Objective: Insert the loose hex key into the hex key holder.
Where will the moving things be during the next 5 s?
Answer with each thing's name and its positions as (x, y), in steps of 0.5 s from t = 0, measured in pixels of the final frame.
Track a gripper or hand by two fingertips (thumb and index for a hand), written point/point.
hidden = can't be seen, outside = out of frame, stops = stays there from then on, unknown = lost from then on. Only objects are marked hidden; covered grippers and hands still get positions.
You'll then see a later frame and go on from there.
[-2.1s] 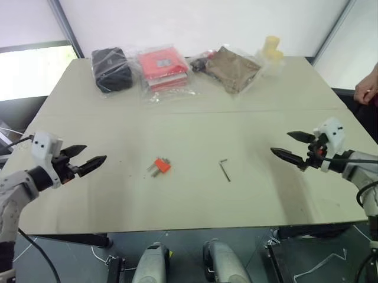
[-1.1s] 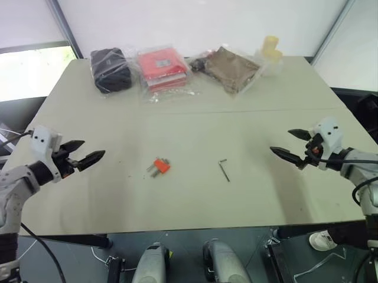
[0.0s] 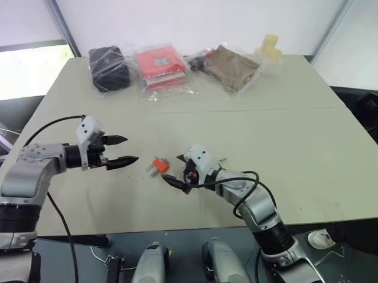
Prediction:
orange hex key holder: (159, 166) (159, 166) (159, 166) (158, 165) (157, 165) (163, 155) (181, 128) (192, 113) (192, 114) (192, 116) (186, 119)
left gripper: (128, 139)/(139, 158) (129, 137)/(141, 154) (128, 137)/(141, 153) (129, 137)/(142, 153) (130, 137)/(143, 153) (140, 131)/(153, 147) (165, 117)/(175, 130) (185, 106)/(193, 119) (191, 108)/(196, 115) (192, 110)/(197, 115) (186, 114)/(191, 119)
right gripper: (176, 157)/(161, 175) (170, 162)/(154, 180) (166, 160)/(157, 169) (165, 161)/(158, 171) (165, 161)/(158, 171) (171, 150)/(166, 160) (187, 121)/(187, 133) (196, 105)/(199, 117) (196, 106)/(199, 118) (196, 107)/(198, 119) (205, 105)/(206, 124)

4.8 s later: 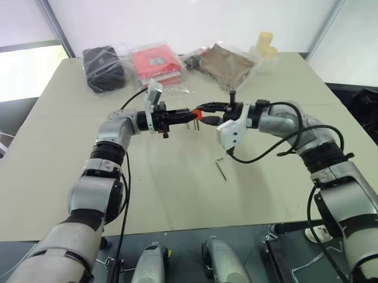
orange hex key holder: (193, 116) (177, 123) (172, 127) (172, 128) (173, 129) (177, 126) (185, 121) (191, 107) (195, 106) (196, 109) (197, 108)
metal L-shaped hex key: (220, 168) (223, 169) (225, 169) (225, 169) (220, 154) (211, 114) (202, 80) stops
left gripper: (193, 111)/(197, 116) (177, 119)/(181, 124) (172, 123)/(177, 128) (172, 124)/(176, 130) (173, 124)/(177, 130) (177, 121)/(181, 126) (184, 116)/(188, 121) (190, 102)/(196, 106) (194, 101)/(200, 106) (196, 104)/(201, 108) (196, 103)/(202, 108)
right gripper: (196, 107)/(198, 119) (219, 101)/(216, 130) (227, 152)/(216, 169) (223, 160)/(211, 176) (215, 144)/(205, 156) (208, 104)/(202, 110) (200, 66)/(198, 68) (200, 66)/(197, 68) stops

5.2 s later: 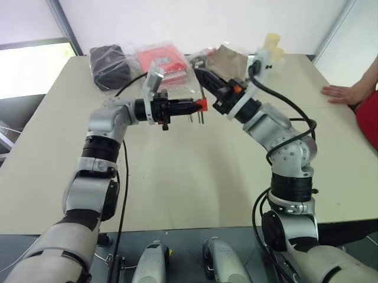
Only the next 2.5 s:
orange hex key holder: (198, 107) (198, 106) (198, 106) (196, 106) (194, 106) (189, 108)
metal L-shaped hex key: (201, 83) (201, 83) (201, 82) (200, 90) (199, 101) (196, 107)
left gripper: (197, 102)/(203, 106) (198, 101)/(204, 106) (197, 101)/(203, 106) (195, 101)/(200, 105) (192, 101)/(198, 105) (187, 103)/(193, 108)
right gripper: (197, 68)/(194, 70) (197, 67)/(195, 69) (197, 67)/(195, 68) (204, 71)/(197, 74) (211, 77)/(199, 82) (217, 84)/(204, 93)
human hand: (356, 109)/(328, 101) (356, 109)/(328, 101) (356, 109)/(328, 101) (356, 109)/(336, 102) (357, 110)/(345, 103) outside

